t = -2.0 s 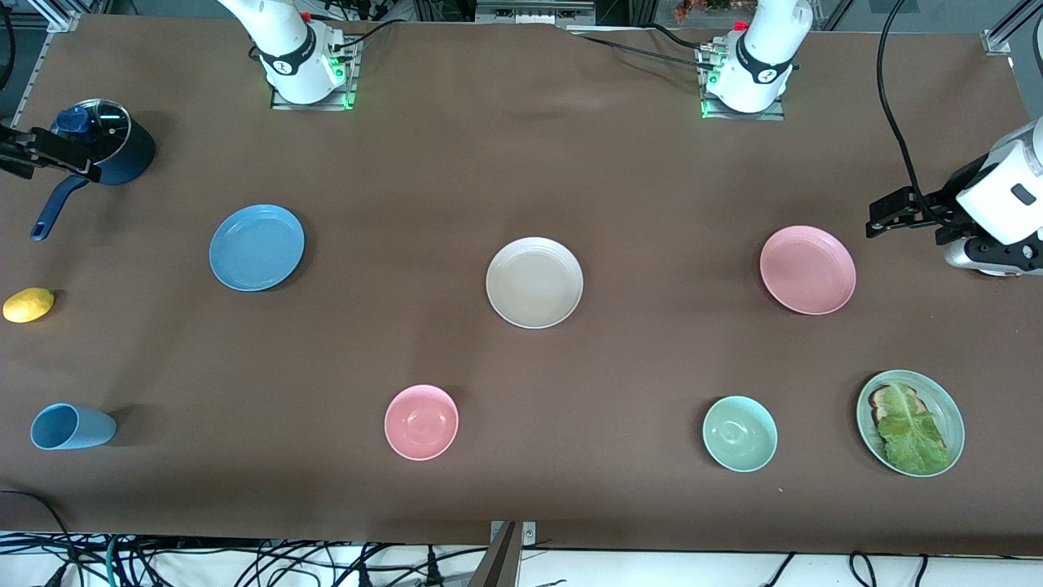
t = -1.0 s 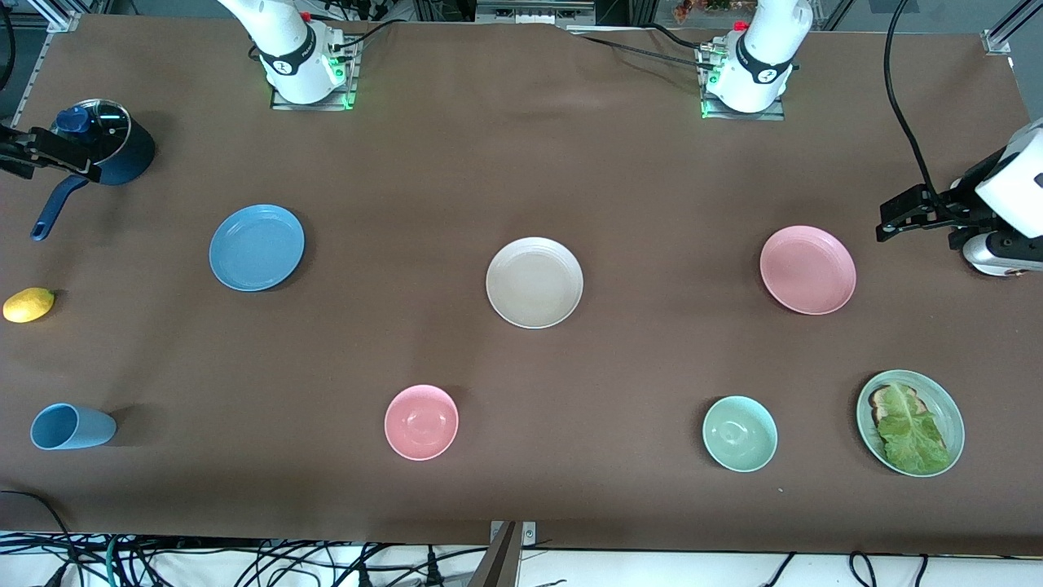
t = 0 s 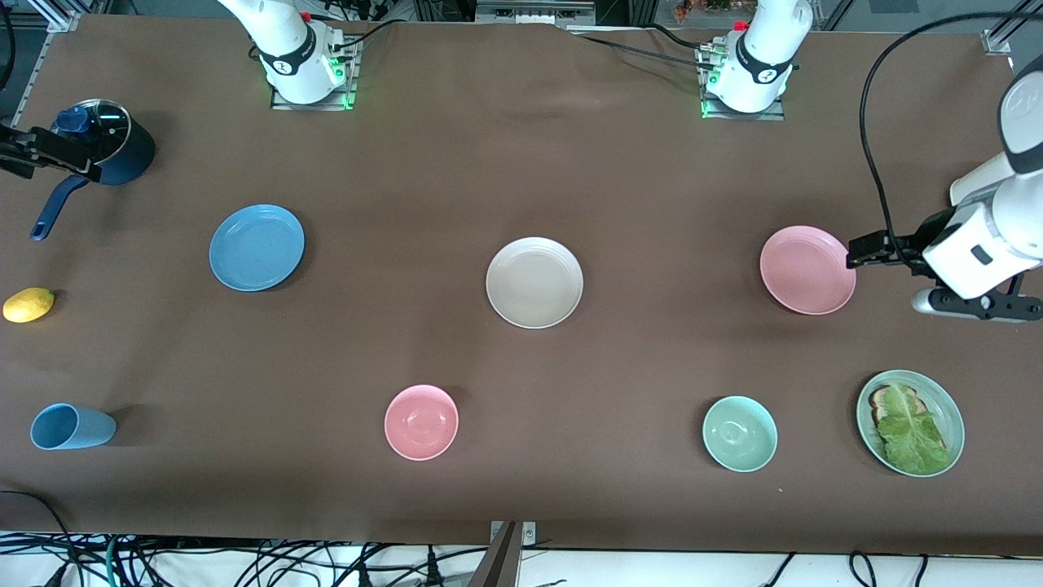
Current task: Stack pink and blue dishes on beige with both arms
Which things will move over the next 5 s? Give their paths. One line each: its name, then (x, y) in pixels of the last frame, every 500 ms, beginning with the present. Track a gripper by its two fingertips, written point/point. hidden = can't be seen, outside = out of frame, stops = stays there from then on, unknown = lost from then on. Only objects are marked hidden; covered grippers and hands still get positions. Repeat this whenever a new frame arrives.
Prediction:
robot's left gripper: (850, 261)/(910, 267) (875, 286)/(927, 295) (874, 275)/(919, 287) (873, 269)/(912, 285) (861, 269)/(896, 286) (846, 270)/(878, 288) (839, 271)/(869, 288) (838, 268)/(867, 283) (838, 271)/(863, 282) (843, 277)/(845, 278) (840, 280)/(842, 281)

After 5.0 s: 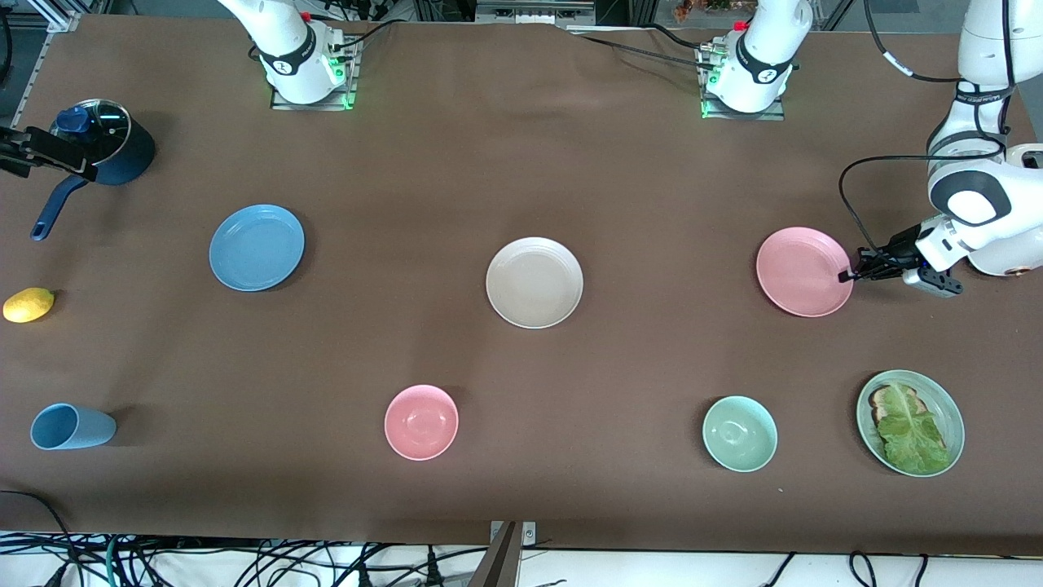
pink plate: (805, 272) (770, 285) (739, 284) (676, 287) (601, 289) (556, 287) (541, 283) (536, 282) stops
robot's left gripper: (841, 279)/(843, 280) (806, 290)/(808, 291) (778, 287)/(780, 287) (719, 285)/(721, 285) (644, 286)/(646, 286) (598, 281)/(601, 280) (580, 277)/(583, 277) (574, 273)/(576, 272) (567, 272)/(584, 271) (570, 278)/(599, 277) (650, 278)/(696, 282)
robot's right gripper: (30, 171)/(92, 175) (30, 171)/(92, 175) (30, 171)/(92, 175) (30, 171)/(92, 175) (30, 171)/(92, 175) (30, 171)/(92, 175) (30, 171)/(92, 175) (30, 171)/(92, 175) (30, 171)/(92, 174) (25, 170)/(85, 175) (68, 193)/(121, 199)

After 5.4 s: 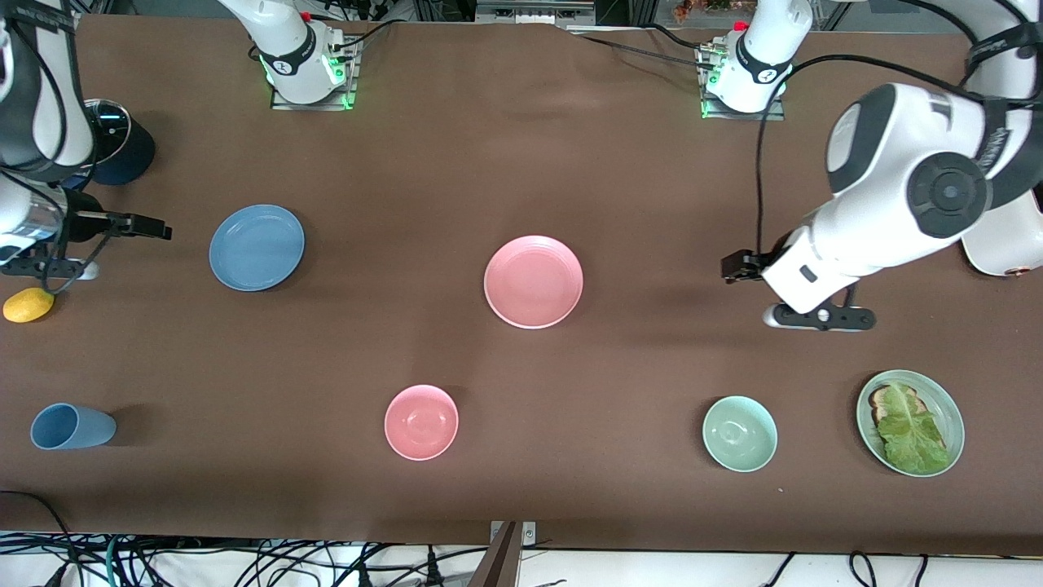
blue plate: (258, 248) (258, 248) (258, 248) (258, 248) (256, 253) (251, 255) (286, 263) (363, 278) (429, 286) (475, 282) (521, 278)
robot's left gripper: (728, 276)/(784, 279) (833, 263)/(896, 265) (895, 242)/(963, 239) (896, 186)/(961, 185) (875, 187)/(937, 185) (876, 196)/(938, 195) (870, 197)/(932, 196) stops
robot's right gripper: (117, 230)/(164, 233) (165, 243)/(202, 244) (184, 250)/(215, 249) (198, 252)/(221, 252) (214, 253)/(216, 253) (211, 256)/(213, 256) (212, 260)/(213, 260) (302, 263)/(304, 263) (404, 276)/(406, 277) (459, 263)/(461, 263) (480, 272)/(482, 272)

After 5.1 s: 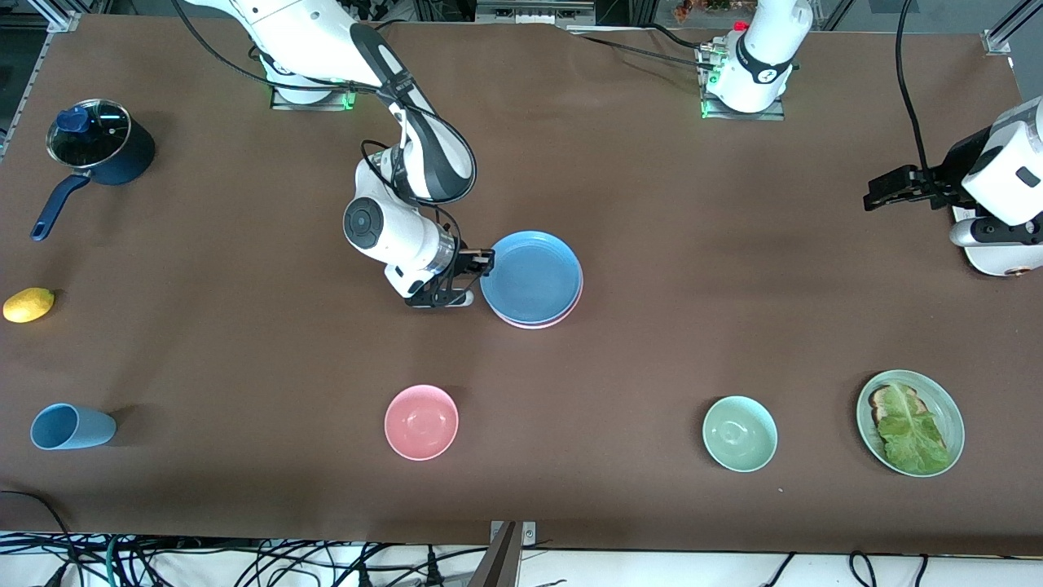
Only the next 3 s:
robot's right gripper: (483, 272)/(484, 272) (478, 277)/(493, 276) (396, 291)/(436, 292) (297, 265)/(348, 262) (186, 237)/(244, 234) (78, 195)/(142, 195) (68, 198)/(131, 200)

